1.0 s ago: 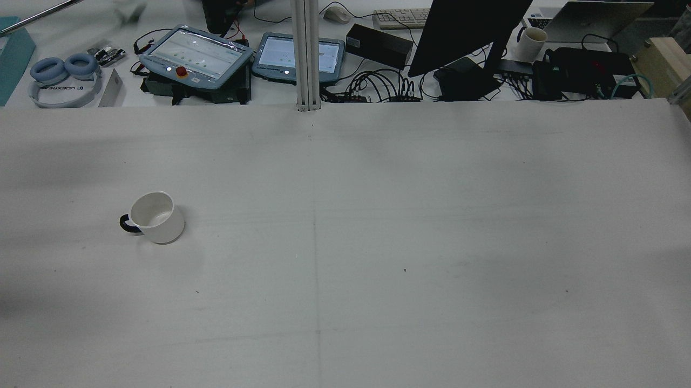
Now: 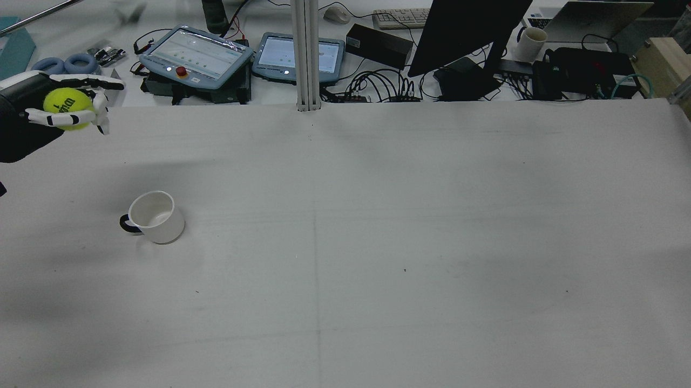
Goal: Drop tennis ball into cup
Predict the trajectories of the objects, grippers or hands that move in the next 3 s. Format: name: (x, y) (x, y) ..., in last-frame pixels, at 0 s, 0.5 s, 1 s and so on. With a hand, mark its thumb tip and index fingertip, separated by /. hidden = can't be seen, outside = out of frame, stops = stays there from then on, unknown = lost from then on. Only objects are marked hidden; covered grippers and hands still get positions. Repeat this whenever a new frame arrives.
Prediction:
yellow tennis ball: (68, 109) (82, 124) (95, 138) (110, 156) (158, 218) stops
robot hand: (95, 115)/(106, 133) (106, 128)/(118, 146) (118, 141)/(130, 159) (123, 149)/(142, 163) (119, 157)/(153, 137) (112, 147)/(136, 108) (54, 80)/(64, 26)

